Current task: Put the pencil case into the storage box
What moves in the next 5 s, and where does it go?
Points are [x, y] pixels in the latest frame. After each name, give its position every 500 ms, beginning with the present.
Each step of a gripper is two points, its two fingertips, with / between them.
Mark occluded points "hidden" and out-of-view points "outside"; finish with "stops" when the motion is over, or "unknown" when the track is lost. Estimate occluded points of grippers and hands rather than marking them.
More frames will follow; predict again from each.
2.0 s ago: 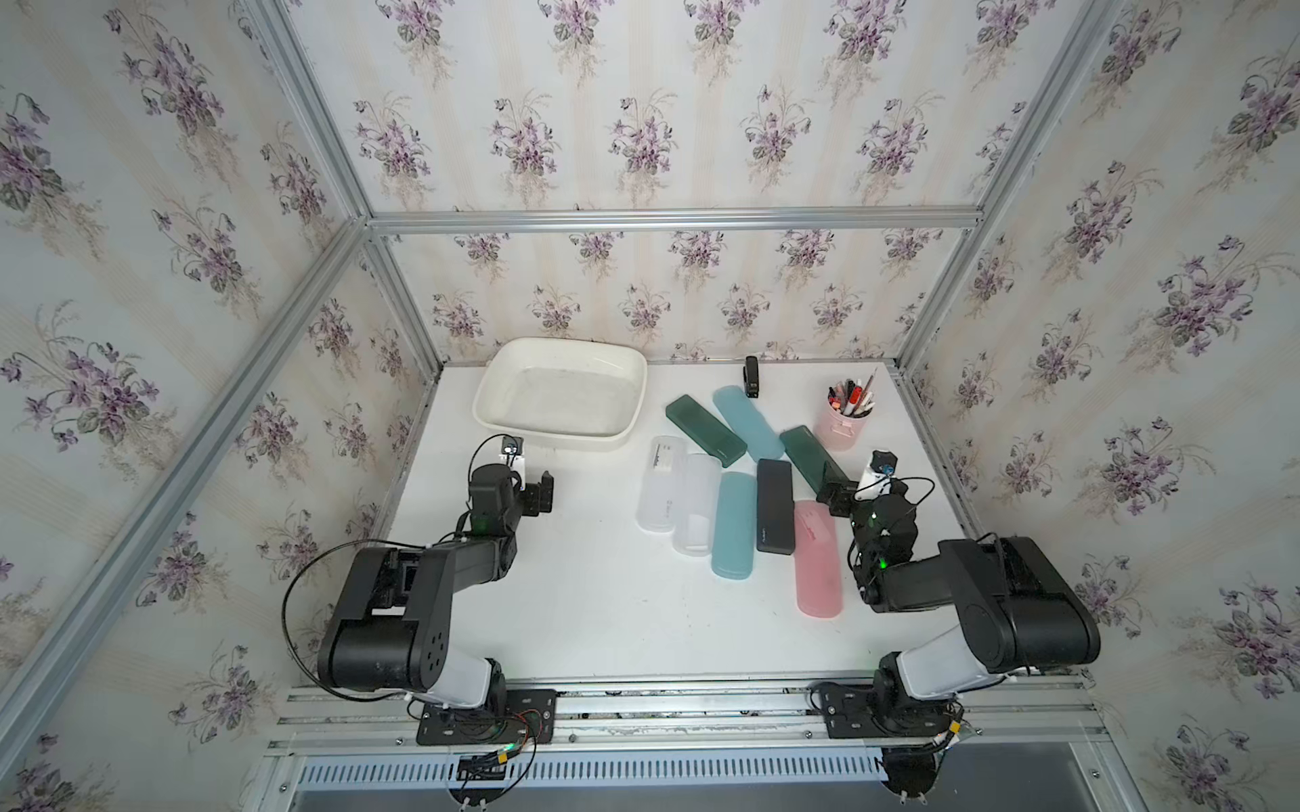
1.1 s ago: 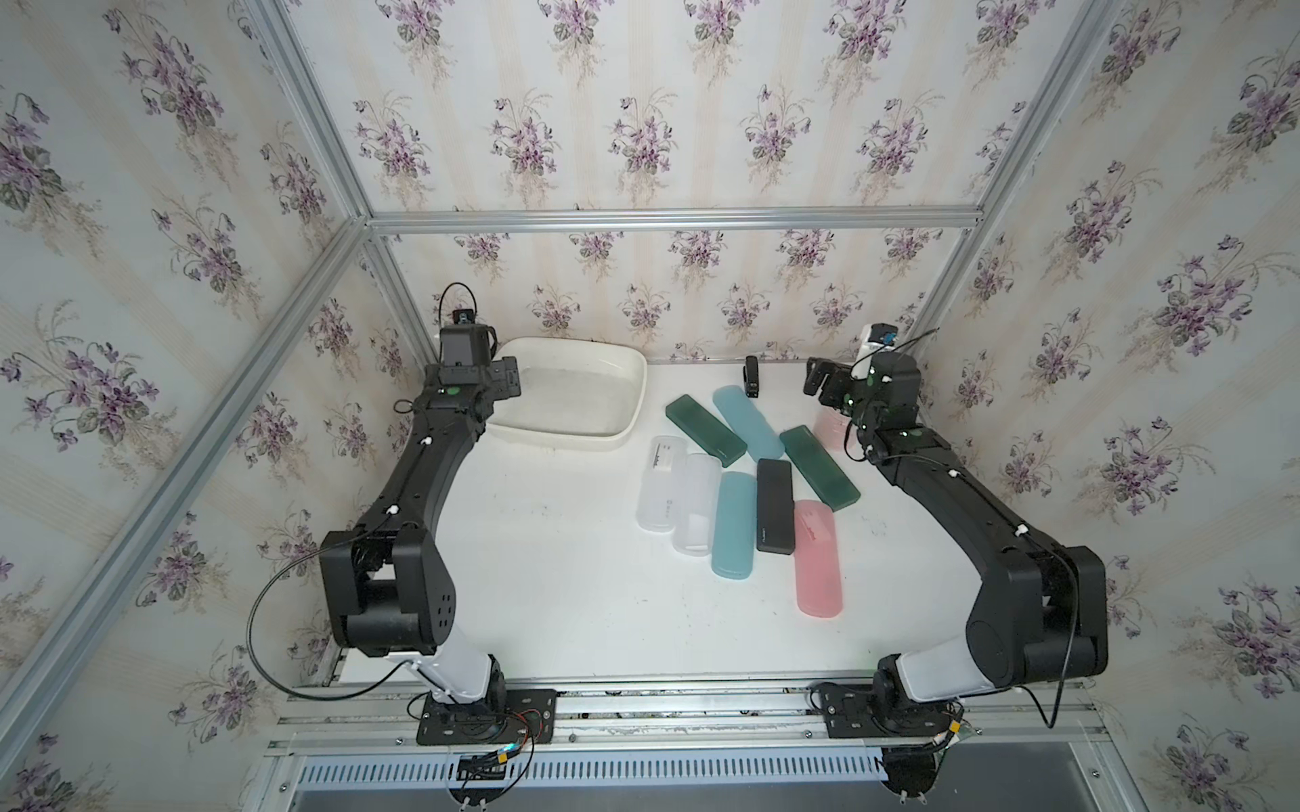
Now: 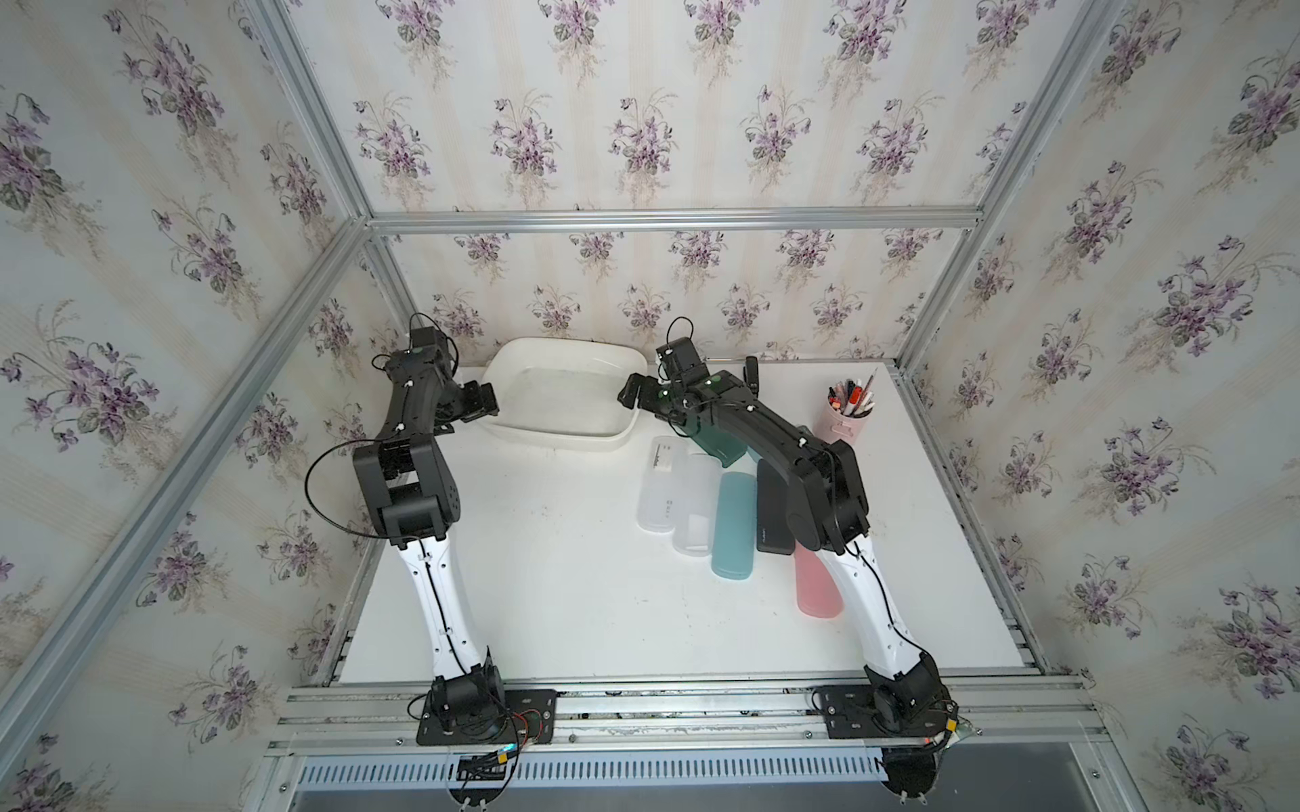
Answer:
white storage box: [561, 392] [564, 404] [576, 440] [579, 455] stops
robot's left gripper: [454, 428]/[496, 412] [458, 457]/[498, 441] [442, 511]/[489, 492] [438, 521]/[494, 501] [448, 509]/[503, 488] [456, 522]/[511, 497] [449, 537]/[507, 512] [452, 542]/[510, 517] [442, 551]/[502, 525] [443, 577]/[504, 551] [444, 545]/[505, 518]
robot's right gripper: [621, 395]/[658, 409] [630, 425]/[647, 430] [646, 490]/[666, 491] [681, 478]/[727, 484] [763, 497]/[813, 508] [781, 507]/[827, 516] [775, 509]/[817, 518] [792, 500]/[839, 513] [810, 538]/[861, 553] [800, 539]/[849, 554] [803, 524]/[853, 538]

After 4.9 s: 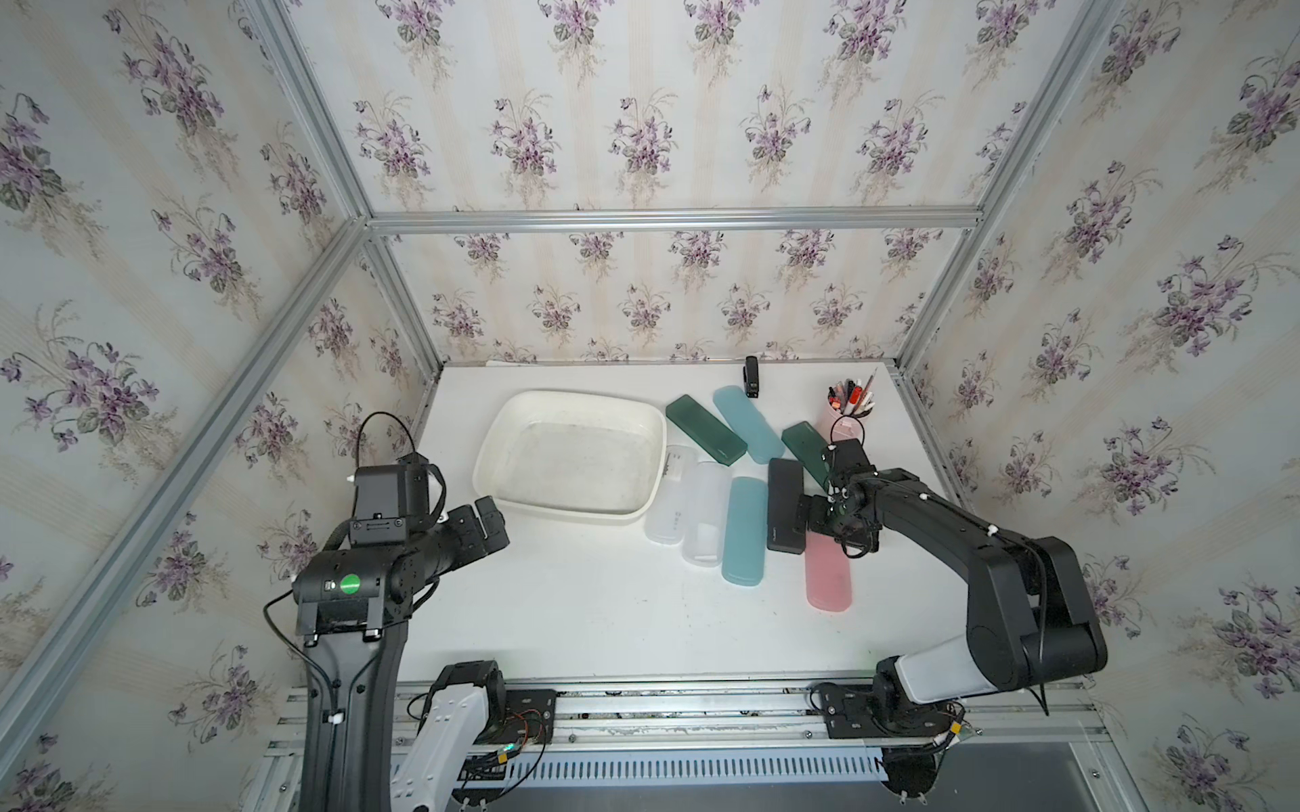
pink pencil case: [827, 552] [827, 552] [827, 552] [823, 528] [752, 497] [664, 465] [626, 459] [626, 471] stops
robot's left gripper: [441, 544]/[502, 517] [482, 548]/[536, 525] [521, 523]/[576, 512] [520, 515]/[576, 505] [523, 505]/[578, 495] [518, 490]/[573, 481] [513, 500]/[568, 492] [513, 505]/[567, 499] [512, 502]/[567, 495] [512, 514]/[566, 508] [514, 517]/[567, 511]
robot's right gripper: [799, 526]/[849, 540] [811, 534]/[863, 547] [809, 543]/[845, 550] [806, 515]/[846, 525] [734, 434]/[770, 442] [612, 402]/[645, 410] [611, 442]/[643, 452] [608, 444]/[650, 458] [682, 415]/[731, 428] [792, 514]/[843, 519] [787, 510]/[821, 514]

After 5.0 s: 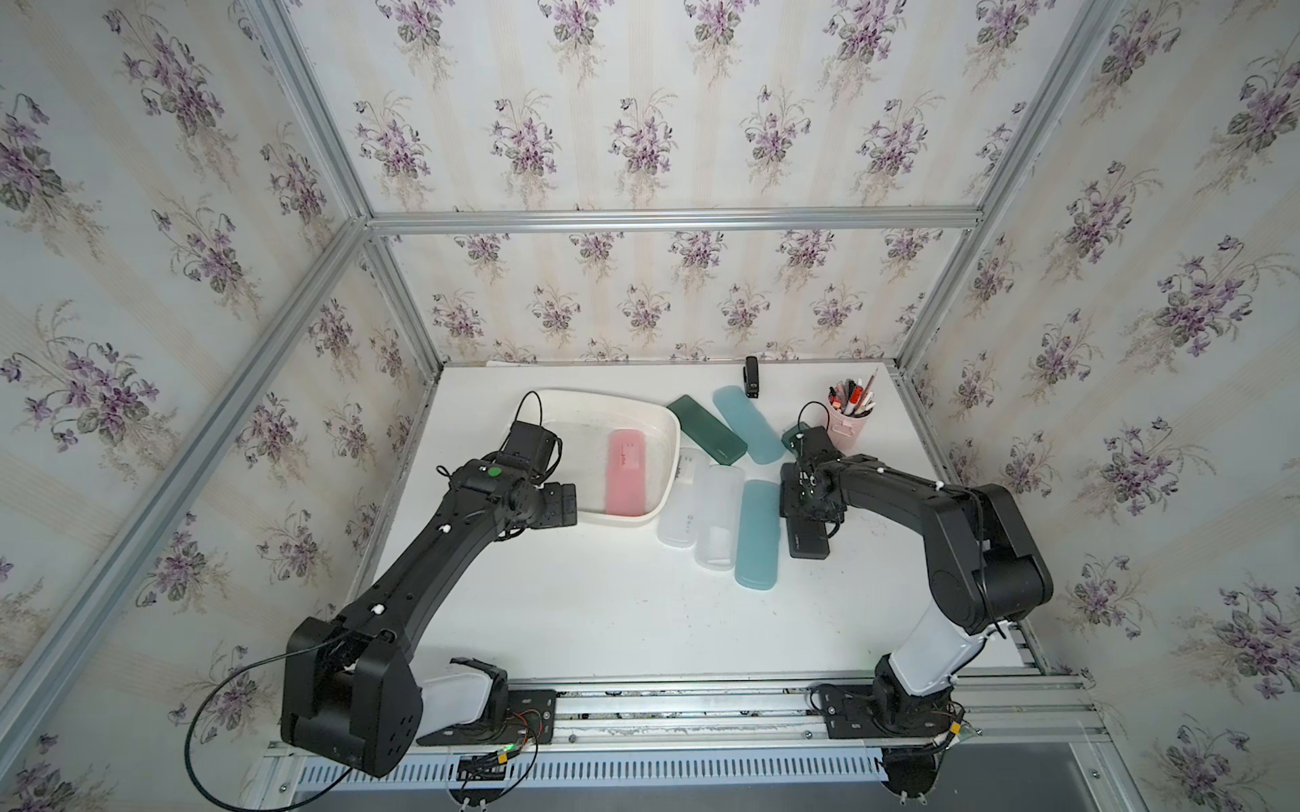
black pencil case: [804, 510] [790, 477] [613, 424] [585, 451] [591, 460] [607, 465] [599, 467] [599, 467] [599, 467] [598, 469] [592, 480]
robot's left gripper: [514, 517]/[567, 511] [512, 511]/[567, 506] [500, 496]/[555, 487] [486, 505]/[541, 494] [485, 506]/[540, 495] [486, 507]/[541, 496] [486, 505]/[542, 495] [482, 478]/[537, 472] [477, 465]/[524, 461] [496, 493]/[527, 486] [494, 536]/[525, 526]
robot's right gripper: [787, 510]/[821, 514] [769, 473]/[805, 481] [595, 422]/[629, 425] [568, 448]/[599, 454] [576, 456]/[606, 463] [589, 455]/[632, 464] [603, 430]/[649, 440] [750, 494]/[801, 508] [743, 499]/[788, 512] [679, 447]/[714, 453] [670, 448]/[698, 450]

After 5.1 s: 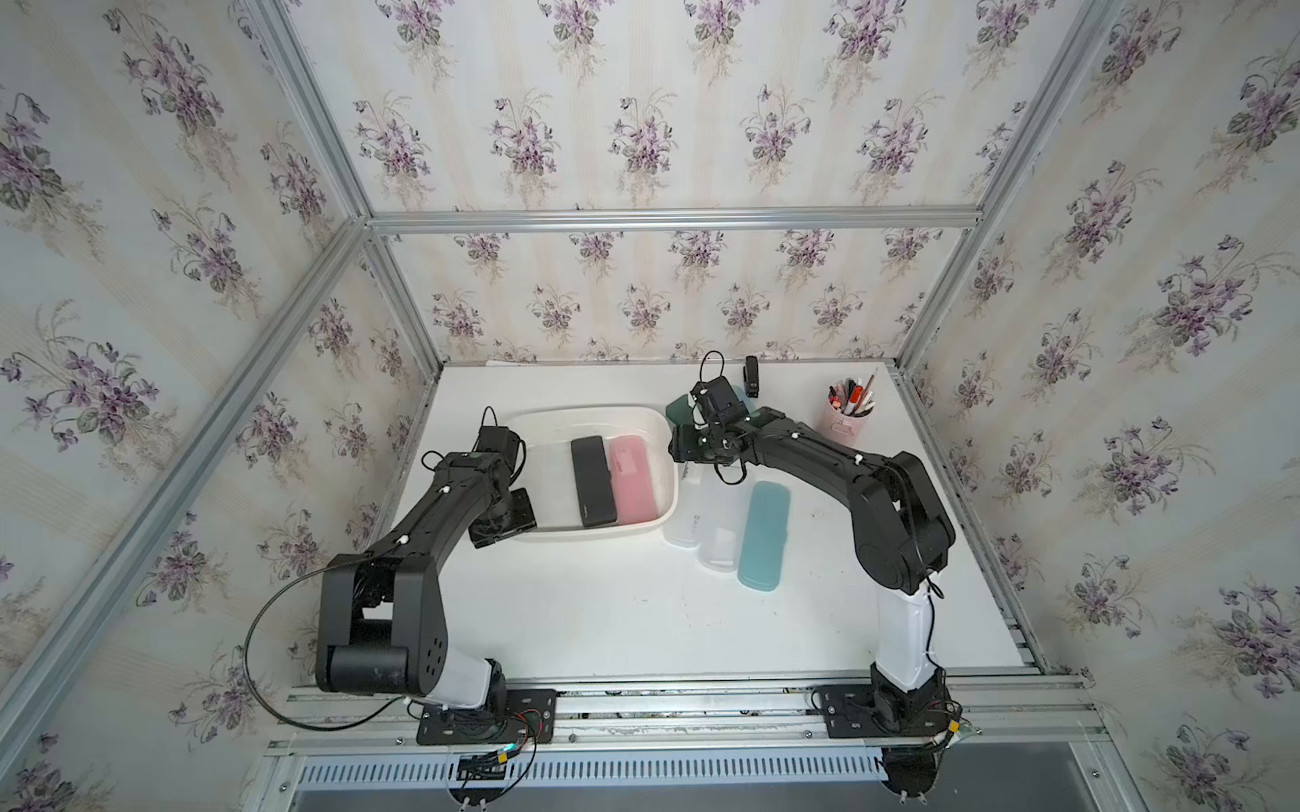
teal pencil case: [762, 536] [762, 536] [762, 536] [764, 537] [770, 538] [770, 536] [770, 536] [770, 535] [760, 518] [673, 440] [578, 453]
robot's left gripper: [494, 540]/[525, 529] [478, 520]/[532, 500] [500, 531]/[555, 519] [500, 540]/[556, 530] [498, 543]/[554, 534] [496, 528]/[551, 518] [494, 535]/[549, 526] [495, 539]/[550, 530] [488, 522]/[544, 510] [464, 512]/[519, 493] [453, 518]/[507, 497]
robot's right gripper: [670, 449]/[698, 450] [739, 468]/[787, 476] [759, 519]/[807, 533] [745, 520]/[792, 533] [758, 522]/[799, 531] [758, 525]/[797, 533] [752, 530]/[800, 540] [760, 531]/[797, 540] [751, 511]/[792, 516] [640, 425]/[678, 422] [553, 453]/[587, 449]

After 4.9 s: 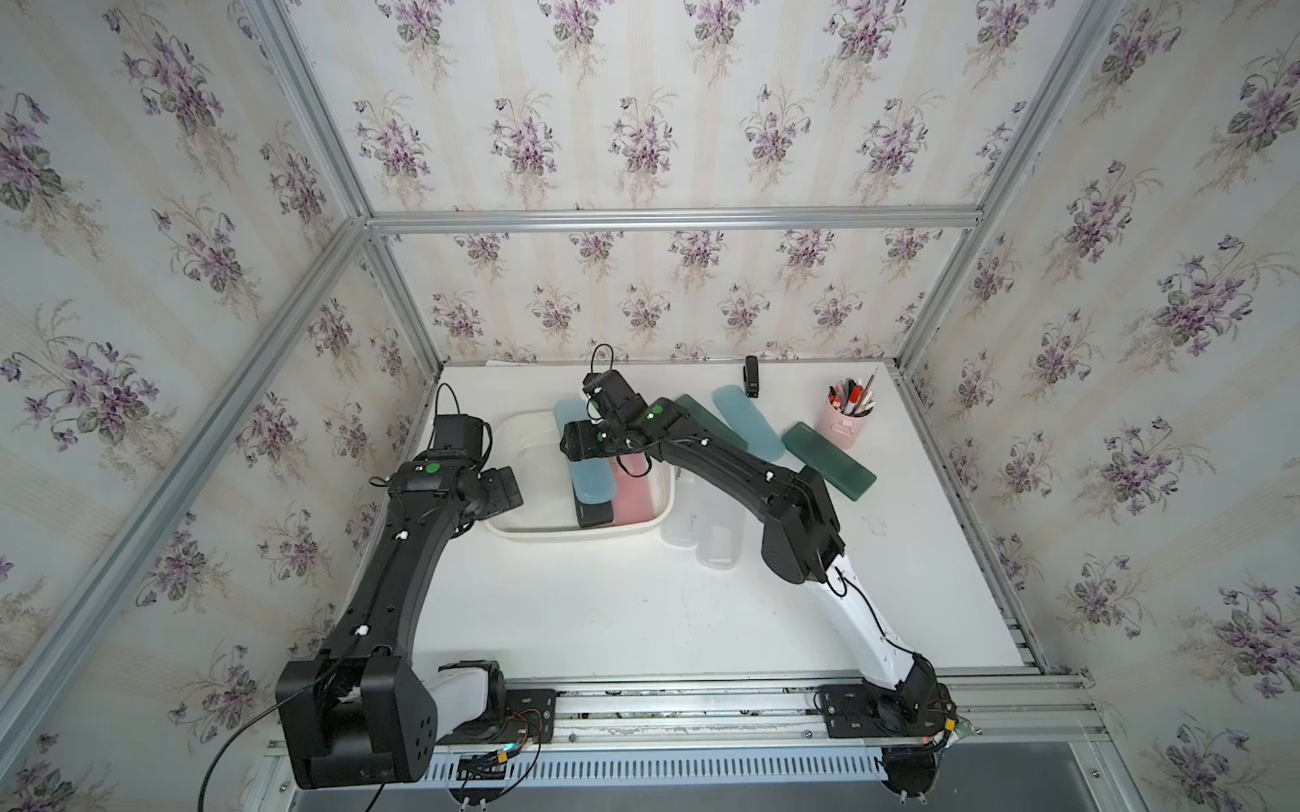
white storage box: [579, 471] [579, 471] [579, 471] [581, 471] [581, 471] [581, 471] [590, 467] [605, 461] stops
pink pencil case: [628, 479] [629, 479] [636, 477] [636, 477] [636, 477] [636, 477] [643, 471] [654, 461] stops
black pencil case: [589, 481] [592, 481] [597, 479] [597, 479] [597, 479] [597, 479] [605, 474] [617, 465] stops
teal pencil case: [583, 449] [555, 473] [557, 475] [550, 485] [550, 485] [550, 485] [560, 483] [577, 479] stops
clear pencil case: [721, 518] [721, 518] [721, 518] [721, 518] [721, 518] [721, 518] [736, 517] [760, 516] [752, 511] [748, 507] [745, 503]
clear pencil case: [685, 497] [685, 497] [685, 497] [687, 497] [687, 497] [687, 497] [698, 500] [717, 505] [710, 508] stops
robot's left gripper: [454, 518]/[508, 496] [452, 522]/[505, 499] [455, 520]/[509, 498] [457, 520]/[510, 498] [457, 518]/[510, 497] [471, 518]/[519, 496] [512, 531]/[559, 514] [516, 522]/[566, 506] [498, 519]/[551, 505] [493, 520]/[547, 507] [491, 527]/[545, 515]
robot's right gripper: [561, 447]/[596, 443] [533, 467]/[565, 468] [536, 463]/[574, 467] [543, 449]/[587, 454] [711, 467]/[761, 476] [740, 511]/[789, 519] [738, 509]/[786, 516] [741, 499]/[790, 503] [746, 508]/[793, 508] [736, 502]/[782, 502] [730, 501]/[776, 502]

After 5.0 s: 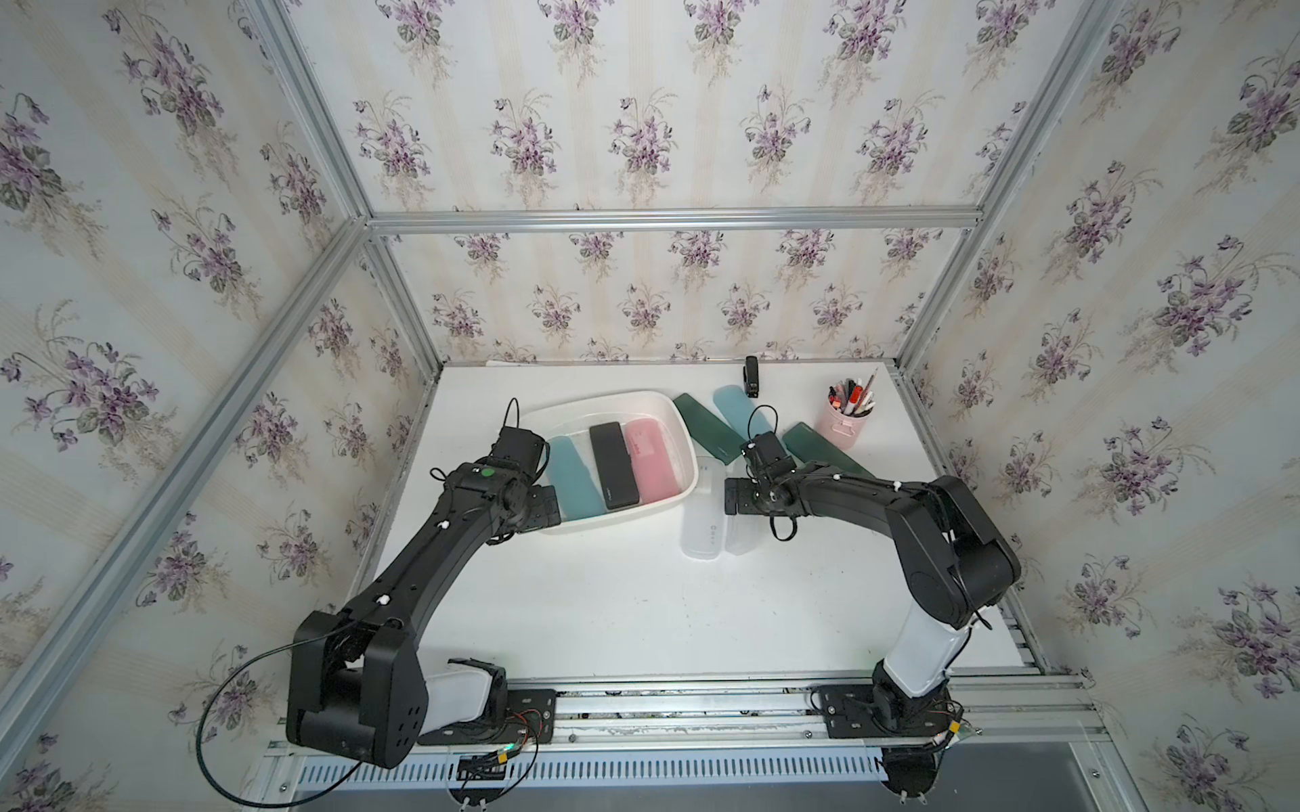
clear pencil case: [745, 503] [766, 524] [776, 528] [755, 501] [734, 475] [713, 449] [626, 450] [594, 457] [610, 459] [636, 455] [652, 455]
robot's left gripper: [491, 527]/[545, 515] [488, 525]/[543, 512] [487, 525]/[542, 513] [487, 529]/[541, 517] [486, 531]/[539, 519] [477, 519]/[531, 503] stops
robot's right gripper: [730, 501]/[776, 502] [751, 512]/[799, 513] [755, 508]/[804, 512] [751, 517]/[799, 524] [756, 520]/[795, 525] [683, 429]/[720, 428] [573, 419]/[606, 411] [565, 458]/[597, 449] [586, 454]/[620, 444] [624, 441]/[659, 432] [634, 444]/[671, 431]

